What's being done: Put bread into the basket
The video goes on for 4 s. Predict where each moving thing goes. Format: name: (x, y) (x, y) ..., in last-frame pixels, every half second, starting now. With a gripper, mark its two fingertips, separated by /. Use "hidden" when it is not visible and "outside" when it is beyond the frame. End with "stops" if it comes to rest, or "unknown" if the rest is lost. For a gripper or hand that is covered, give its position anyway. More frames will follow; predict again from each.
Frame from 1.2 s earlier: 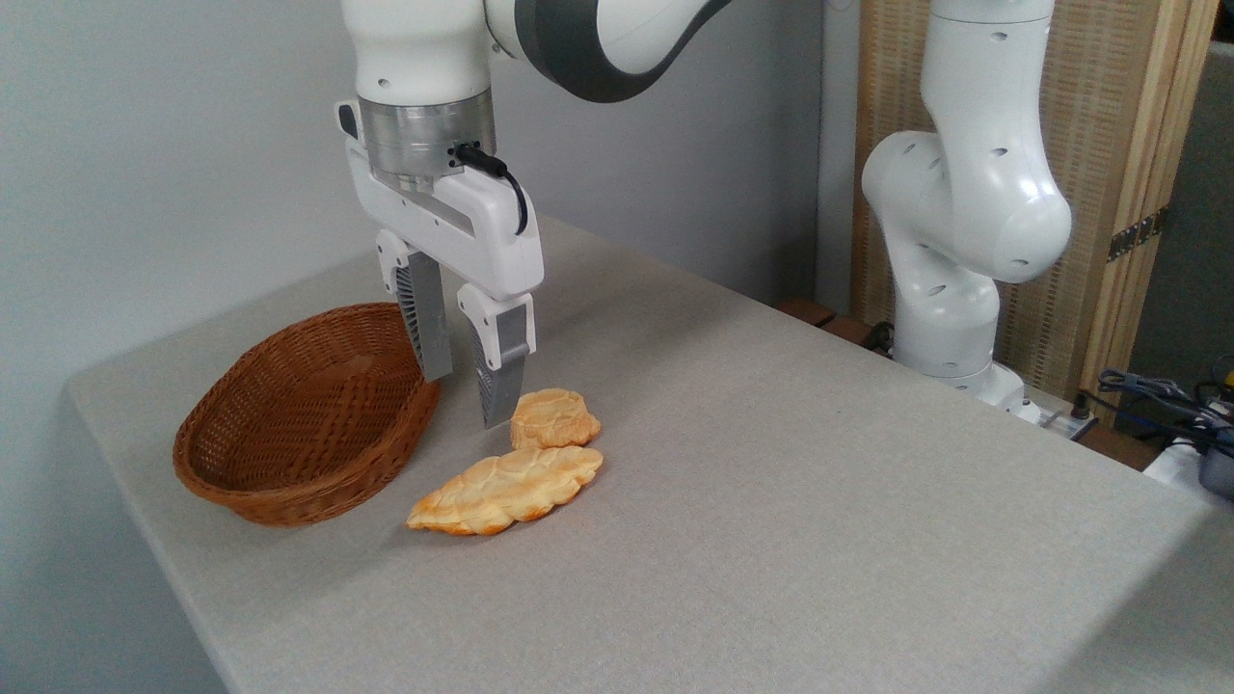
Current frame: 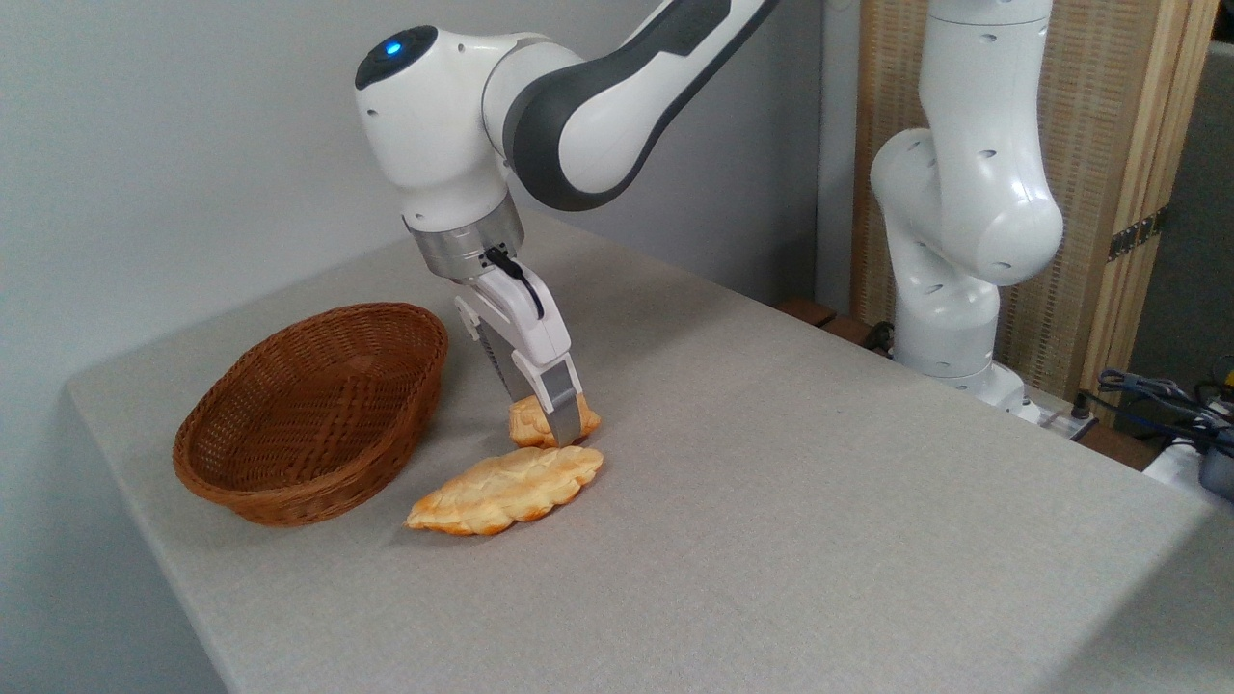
small round bread: (553, 420) (548, 415) (543, 410) (538, 405) (422, 377) (354, 383) (357, 415) stops
robot gripper: (526, 409)/(569, 443) (524, 405)/(559, 434) (523, 402)/(550, 425) (521, 399)/(540, 416) (404, 370)/(428, 390) (324, 353)/(361, 383) (332, 360)/(387, 404) (401, 375)/(460, 418) (457, 380)/(511, 424)

